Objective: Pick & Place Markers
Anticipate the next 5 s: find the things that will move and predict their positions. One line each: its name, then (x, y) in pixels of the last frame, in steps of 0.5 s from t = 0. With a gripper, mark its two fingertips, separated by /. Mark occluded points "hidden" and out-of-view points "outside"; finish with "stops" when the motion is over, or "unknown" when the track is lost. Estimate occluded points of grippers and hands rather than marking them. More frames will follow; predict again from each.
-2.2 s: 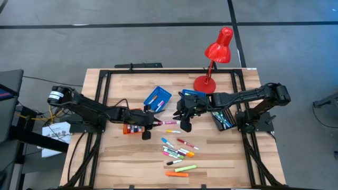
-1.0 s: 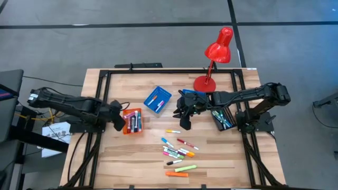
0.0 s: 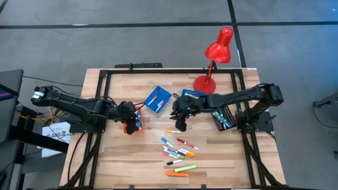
white marker with yellow cap: (173, 131) (173, 131) (173, 131) (173, 131) (169, 127) (162, 111) (160, 97) stops
robot's left gripper: (138, 117)/(139, 121) (142, 116)/(144, 120) (143, 116)/(144, 120) (144, 116)/(145, 120) (145, 115)/(146, 119) (145, 109)/(146, 113) (145, 109)/(146, 113) (147, 111)/(148, 115) (160, 131)/(159, 136) (166, 140)/(164, 145) (166, 138)/(164, 142)
robot's right gripper: (171, 118)/(171, 115) (173, 131)/(173, 128) (174, 131)/(174, 129) (174, 133)/(174, 130) (171, 131)/(171, 130) (156, 107)/(157, 107) (158, 98)/(159, 96) (157, 109)/(157, 107) (173, 115)/(174, 112) (178, 114)/(179, 111) (178, 111)/(179, 108)

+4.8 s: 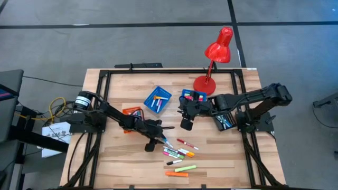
white marker with blue cap: (167, 142) (174, 139) (177, 137) (177, 137) (175, 137) (173, 136) hidden (170, 134) hidden (158, 115) (158, 112)
thin red marker: (187, 144) (189, 144) (190, 143) (191, 141) (193, 139) stops
robot's left gripper: (165, 139)/(164, 144) (165, 138)/(164, 142) (167, 134)/(167, 136) (171, 132)/(170, 138) (170, 132)/(169, 137) (170, 132)/(169, 137) (164, 129)/(164, 134) (165, 131)/(165, 136) (166, 132)/(166, 135) (161, 125)/(161, 127) (156, 105)/(156, 107)
robot's right gripper: (178, 111)/(179, 108) (178, 112)/(179, 109) (178, 112)/(179, 109) (184, 123)/(184, 120) (182, 133)/(182, 130) (179, 136)/(179, 131) (176, 133)/(176, 128) (171, 131)/(171, 127) (172, 130)/(172, 126) (170, 129)/(171, 125) (163, 118)/(165, 114)

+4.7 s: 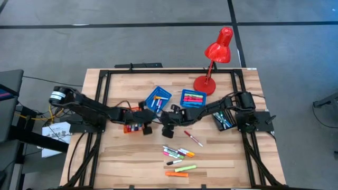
white marker with blue cap: (158, 115) (158, 110) (159, 104) stops
thin red marker: (193, 139) (193, 139) (193, 139) (193, 139) (193, 139) (194, 139) (196, 138) (204, 128) (220, 119) stops
robot's left gripper: (157, 114)/(157, 116) (154, 101)/(155, 103) (153, 98)/(155, 102) (153, 98)/(155, 102) (154, 101)/(156, 104) (156, 100)/(158, 103) (156, 100)/(158, 103) (156, 100)/(158, 103) (157, 103)/(158, 107) (159, 110)/(161, 114) (160, 134)/(159, 138)
robot's right gripper: (165, 127)/(166, 123) (164, 119)/(166, 116) (167, 120)/(168, 117) (179, 128)/(181, 124) (187, 136)/(190, 132) (188, 135)/(191, 132) (189, 134)/(191, 132) (199, 124)/(200, 122) (214, 109)/(215, 108) (216, 107)/(218, 106) (182, 103)/(183, 101)

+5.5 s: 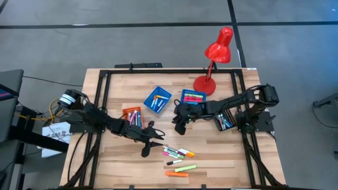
long green marker: (174, 153) (174, 153) (174, 153) (173, 152) (171, 148) (166, 142) (140, 130) (133, 119) (132, 117) (136, 119) hidden
thin purple marker: (174, 150) (174, 150) (174, 150) (175, 148) (176, 142) (178, 134) (180, 126) (180, 119) (179, 113) (179, 110) (179, 110)
white marker with amber cap: (187, 152) (187, 152) (188, 152) (188, 151) (190, 150) (191, 148) stops
white marker with orange cap: (185, 154) (185, 154) (185, 154) (186, 153) (187, 152) (190, 150) stops
robot's left gripper: (164, 140)/(163, 145) (169, 147)/(168, 152) (169, 151)/(168, 156) (169, 149)/(168, 153) (168, 149)/(168, 152) (165, 145)/(165, 147) (136, 130)/(137, 133) (126, 120)/(127, 122) (128, 121)/(130, 125) (140, 121)/(142, 126) (147, 122)/(148, 127)
robot's right gripper: (172, 122)/(173, 120) (174, 130)/(174, 128) (177, 137)/(178, 134) (178, 138)/(179, 135) (178, 138)/(179, 136) (178, 138)/(179, 136) (178, 139)/(179, 137) (179, 139)/(180, 137) (179, 139)/(180, 137) (177, 136)/(179, 134) (175, 121)/(176, 118)

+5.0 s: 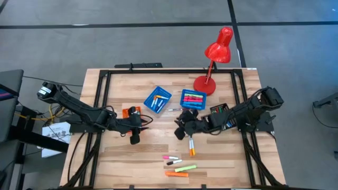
thin purple marker: (179, 110) (179, 110) (179, 110) (179, 110) hidden hidden (178, 115) (183, 119) (192, 124) hidden (223, 119)
robot's left gripper: (148, 122)/(148, 127) (147, 121)/(148, 126) (149, 122)/(150, 127) (151, 124)/(152, 129) (152, 124)/(153, 129) (152, 124)/(154, 129) (152, 124)/(154, 129) (152, 124)/(154, 129) (152, 124)/(154, 129) (153, 124)/(154, 129) (156, 122)/(157, 127)
robot's right gripper: (175, 121)/(176, 119) (176, 118)/(178, 115) (170, 116)/(173, 111) (173, 111)/(174, 107) (171, 112)/(173, 107) (170, 112)/(171, 109) (169, 114)/(170, 113) (172, 118)/(172, 116) (179, 121)/(179, 120) (209, 117)/(209, 117) (213, 107)/(214, 107)

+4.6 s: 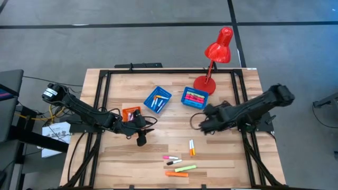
white marker with amber cap: (193, 147) (193, 147) (193, 147) (193, 147) (193, 147) hidden hidden hidden hidden (161, 92) hidden
white marker with orange cap: (191, 148) (191, 148) (191, 148) (191, 148) (191, 148) hidden hidden (184, 151) stops
robot's left gripper: (153, 124)/(154, 129) (156, 121)/(157, 126) (156, 122)/(157, 127) (156, 122)/(157, 127) (156, 122)/(157, 127) (159, 111)/(160, 115) (159, 109)/(161, 114) (160, 115)/(161, 120) (160, 121)/(160, 126) (152, 134)/(151, 140) (154, 138)/(152, 144)
robot's right gripper: (212, 114)/(213, 114) (214, 109)/(215, 108) (210, 111)/(214, 108) (195, 130)/(197, 127) (191, 149)/(193, 146) (192, 151)/(195, 148) (190, 148)/(192, 146) (190, 146)/(191, 144) (177, 132)/(178, 131) (160, 96)/(161, 95) (159, 97)/(161, 94)

